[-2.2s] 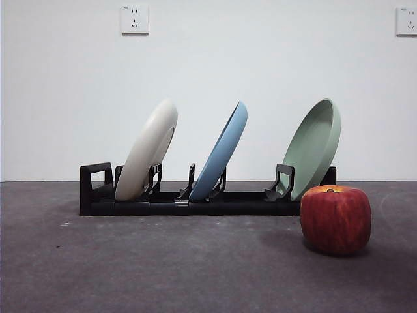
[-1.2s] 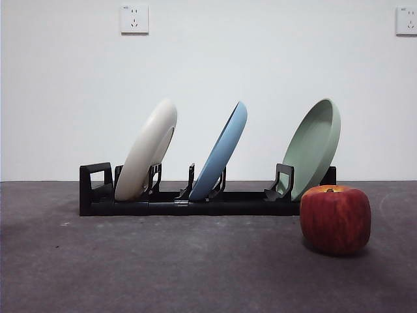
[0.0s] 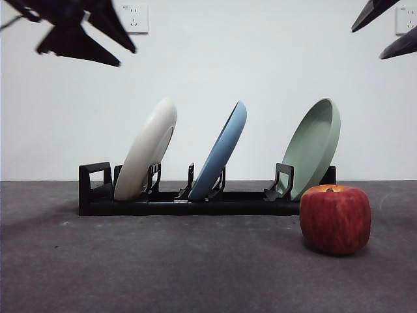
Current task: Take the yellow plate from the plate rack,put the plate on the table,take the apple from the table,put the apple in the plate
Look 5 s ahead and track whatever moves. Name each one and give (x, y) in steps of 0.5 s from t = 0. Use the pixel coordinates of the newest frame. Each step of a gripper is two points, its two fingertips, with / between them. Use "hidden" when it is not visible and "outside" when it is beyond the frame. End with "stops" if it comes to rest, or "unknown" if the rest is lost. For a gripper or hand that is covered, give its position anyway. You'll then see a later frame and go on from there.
pale cream plate: (146, 150) (146, 150) (146, 149) (140, 92) (107, 5) (102, 72) (140, 195) (147, 241) stops
left gripper: (120, 65)/(136, 52) (148, 91)/(167, 82) (162, 109)/(176, 105) (167, 106)/(173, 108) outside outside (195, 194)/(195, 186) (203, 165)/(219, 157) (203, 18)/(244, 12) outside outside
right gripper: (352, 31)/(380, 58) (352, 31)/(381, 59) (352, 32)/(381, 59) (352, 32)/(381, 59) (352, 33)/(381, 60) (353, 34)/(382, 60) (354, 34)/(383, 61) (371, 30)/(389, 47) (355, 63)/(382, 68) (297, 173)/(361, 172) (302, 232)/(362, 218)

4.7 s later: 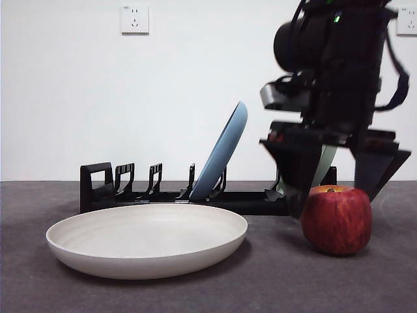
red apple: (336, 220) (336, 218) (241, 127) (175, 162) (159, 210) (156, 215) (154, 215) (148, 215) stops
left gripper: outside outside outside outside outside outside outside outside (109, 27)/(114, 23) (68, 21)/(72, 17) (18, 41)/(22, 36)
right gripper: (295, 220)/(360, 212) (304, 238)/(360, 220) (205, 137)/(264, 134) (138, 175)/(197, 169) (122, 227)/(182, 214) (118, 232)/(184, 216) (110, 205)/(183, 199) (131, 83)/(196, 101) outside outside (402, 37)/(404, 40)

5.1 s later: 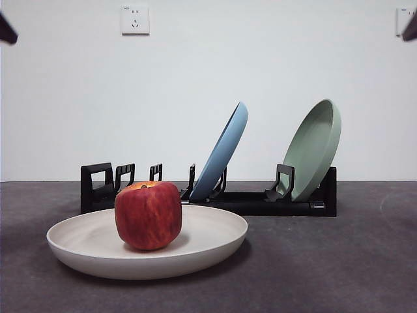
left gripper: (13, 44)/(16, 39) (5, 44)/(9, 39) (7, 57)/(11, 52) outside outside outside outside outside outside outside outside
right gripper: (402, 37)/(404, 40) (412, 45)/(412, 50) (412, 45)/(412, 50) (412, 45)/(412, 50) (412, 45)/(412, 50) (412, 45)/(412, 50) (412, 45)/(412, 50) (412, 45)/(412, 50) (412, 45)/(412, 50) outside outside

